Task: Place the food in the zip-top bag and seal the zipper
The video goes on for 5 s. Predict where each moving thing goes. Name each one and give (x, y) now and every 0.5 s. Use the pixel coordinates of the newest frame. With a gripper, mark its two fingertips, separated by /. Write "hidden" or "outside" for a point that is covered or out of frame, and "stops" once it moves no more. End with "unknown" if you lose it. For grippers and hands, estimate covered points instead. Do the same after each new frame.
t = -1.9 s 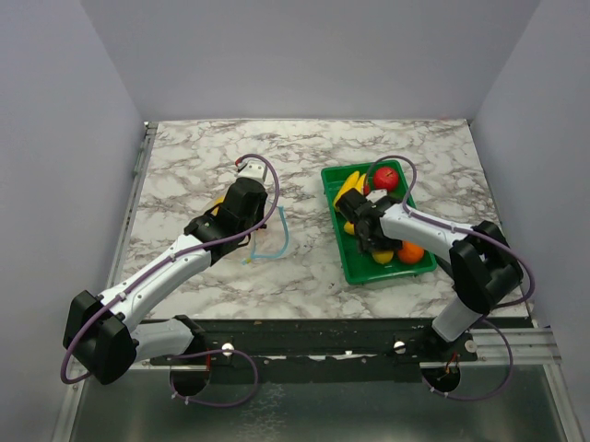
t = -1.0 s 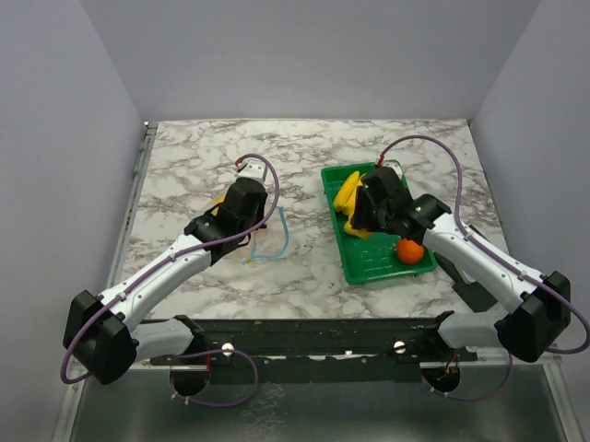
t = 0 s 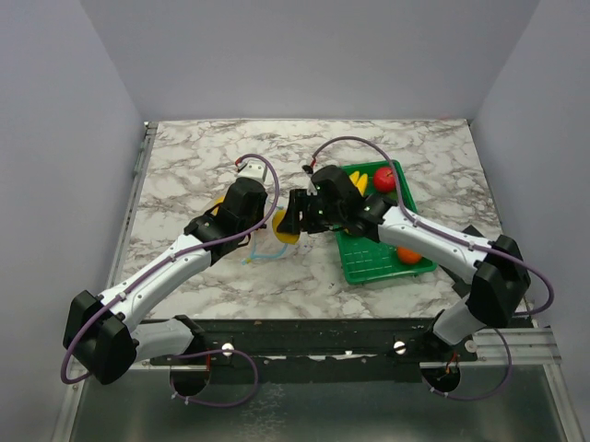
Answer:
clear zip-top bag with blue zipper: (251, 227) (251, 227) (251, 227) (251, 227) (251, 227) (252, 227) (252, 227) (252, 227) (258, 226) (266, 222) (274, 215)
yellow lemon: (286, 227) (273, 230) (265, 233) (262, 237) (262, 238) (262, 238) (262, 239) (262, 239) (265, 234) (270, 230) (275, 226)
yellow-orange peach: (222, 206) (222, 206) (222, 206) (221, 206) (222, 208) (223, 210) (223, 210) (223, 210) (250, 211) (269, 206) (277, 200)
robot's right gripper: (282, 229)/(297, 227) (263, 232)/(279, 231) (253, 231)/(275, 231) (256, 230)/(280, 230) (269, 233)/(292, 233) (285, 251)/(306, 253) (280, 254)/(296, 258) (277, 251)/(287, 255) (284, 245)/(284, 245) (293, 224)/(293, 224) (297, 204)/(297, 204)

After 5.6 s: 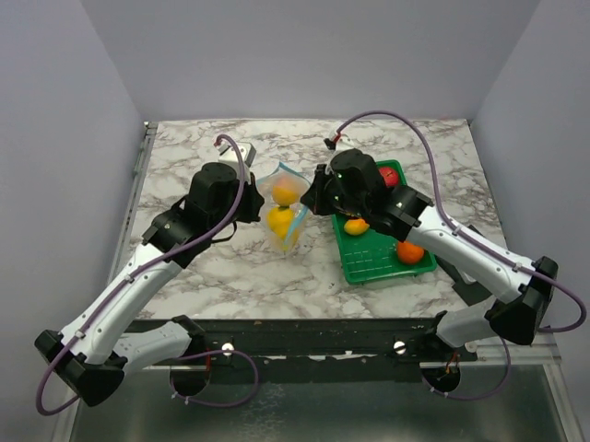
clear zip-top bag with blue zipper: (283, 208) (285, 225) (283, 202) (281, 207) (275, 212) (263, 219) (263, 231) stops
yellow lemon: (281, 222) (284, 234) (282, 214) (278, 219) (269, 228) (247, 247) (248, 256) stops
yellow-orange peach: (286, 192) (289, 199) (280, 184) (277, 189) (267, 197) (246, 202) hidden hidden hidden hidden hidden
robot's left gripper: (264, 199)/(264, 199) (262, 233)/(262, 233) (261, 195)/(261, 195) (260, 226)/(260, 226) (258, 195)/(258, 195) (253, 204)/(253, 204) (255, 212)/(255, 212) (258, 216)/(258, 216) stops
robot's right gripper: (304, 199)/(304, 199) (304, 230)/(304, 230) (308, 191)/(308, 191) (306, 224)/(306, 224) (300, 204)/(300, 204) (292, 222)/(292, 222) (295, 232)/(295, 232) (298, 223)/(314, 221) (324, 215)/(354, 214) (346, 224)/(378, 230) (353, 217)/(382, 230)

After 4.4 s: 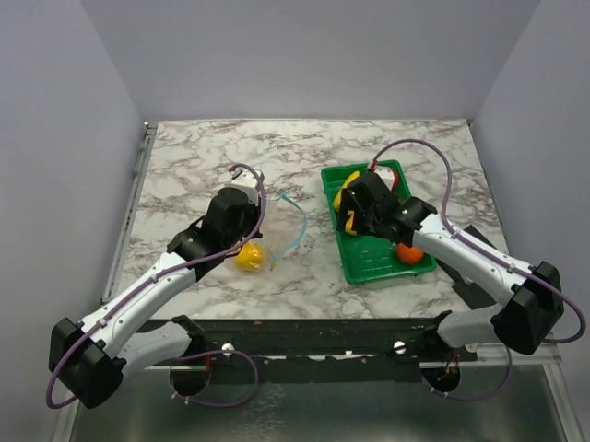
oblong yellow-orange mango: (360, 221) (360, 221) (360, 221) (360, 221) (360, 222) (361, 223) (361, 220) (359, 212) (324, 211) (295, 214) (282, 224)
robot's right gripper: (341, 222)/(373, 226) (351, 220)/(380, 231) (356, 211)/(382, 227) (355, 212)/(377, 226) (355, 211)/(374, 225) (357, 214)/(371, 225) (362, 210)/(377, 220) (354, 205)/(369, 210) (322, 206)/(336, 205) (284, 216)/(297, 212) (275, 229)/(289, 225)

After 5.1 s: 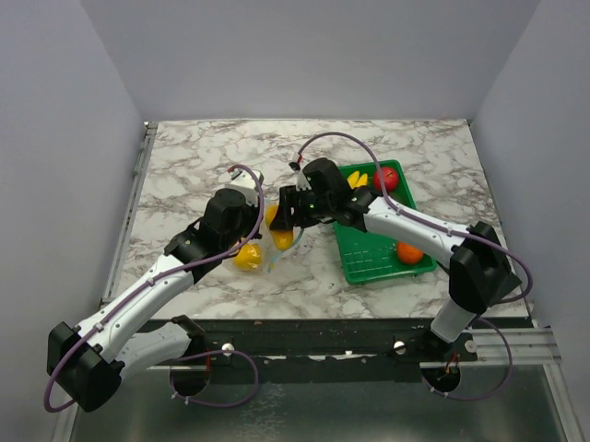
round orange: (410, 250) (410, 250) (410, 250) (410, 250) (410, 250) (410, 250) (410, 250) (409, 250) (408, 247) (389, 226) (356, 211)
robot's right gripper: (273, 228)/(287, 225) (267, 223)/(286, 221) (267, 221)/(288, 219) (296, 215)/(320, 212) (341, 230)/(369, 229) (375, 240)/(408, 243) (394, 244)/(426, 250) (397, 247)/(427, 253) (398, 246)/(422, 251) (381, 221)/(405, 227) (347, 207)/(368, 211)

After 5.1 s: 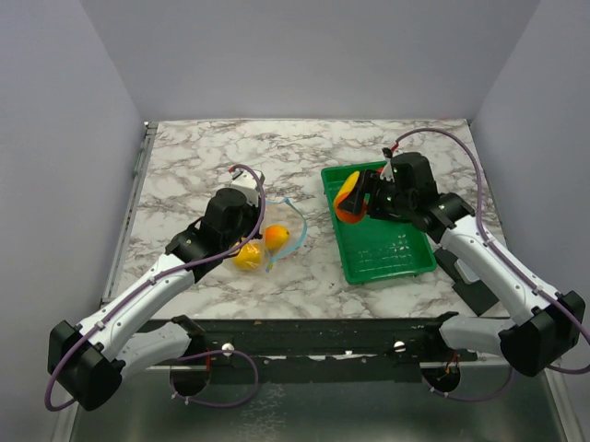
yellow lemon: (247, 256) (247, 256) (247, 256) (247, 256) (248, 256) (246, 256) (246, 256) (246, 256) (247, 255) (254, 252) (260, 248)
oblong yellow-orange mango: (275, 237) (275, 237) (274, 236) (273, 235) (272, 234) hidden hidden hidden hidden hidden (279, 221)
round orange: (349, 208) (310, 210) (289, 215) (280, 217) (277, 220) (276, 236) (276, 236) (275, 237) (274, 237) (274, 234) (275, 231)
robot's right gripper: (341, 207)/(362, 210) (301, 212)/(321, 211) (278, 220)/(299, 217) (272, 219)/(293, 217) (264, 215)/(290, 214) (268, 215)/(295, 214) (293, 224)/(315, 224) (298, 237)/(315, 239) (295, 233)/(308, 234) (301, 231)/(301, 231) (307, 216)/(307, 216)

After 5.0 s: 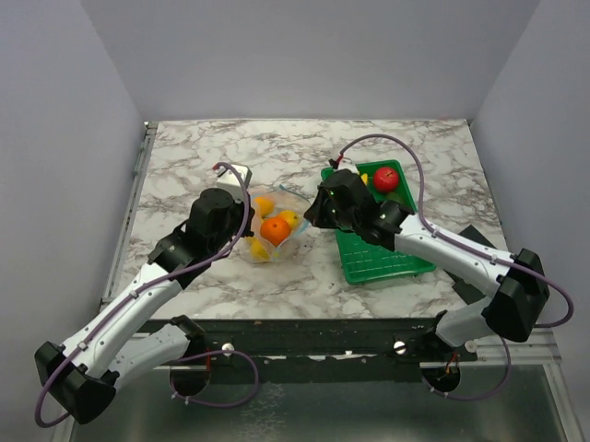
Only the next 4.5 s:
yellow lemon: (261, 248) (275, 247) (291, 248) (296, 246) (275, 246) (254, 253) (252, 256) stops
yellow-orange peach: (263, 205) (274, 206) (286, 206) (289, 204) (269, 202) (250, 205) (252, 209) stops
oblong yellow-orange mango: (279, 221) (280, 219) (281, 218) (282, 214) (272, 211) (261, 213) (266, 216) (270, 218) stops
round orange: (275, 231) (278, 233) (281, 236) (279, 236) (264, 232) (252, 230) (255, 231) (259, 232) (263, 235) (266, 238)
robot's left gripper: (254, 210)/(254, 210) (239, 208)/(239, 208) (249, 228)/(249, 228) (253, 226)/(253, 226) (245, 207)/(245, 207) (245, 204)/(245, 204) (247, 205)/(247, 205) (250, 203)/(250, 203) (253, 207)/(253, 207) (251, 210)/(251, 210)
robot's right gripper: (307, 215)/(307, 215) (319, 205)/(319, 205) (309, 212)/(309, 212) (308, 208)/(308, 208) (310, 202)/(310, 202) (301, 211)/(301, 211) (301, 209)/(313, 210) (334, 202)/(359, 203) (369, 197)/(404, 200) (379, 205)/(411, 206)

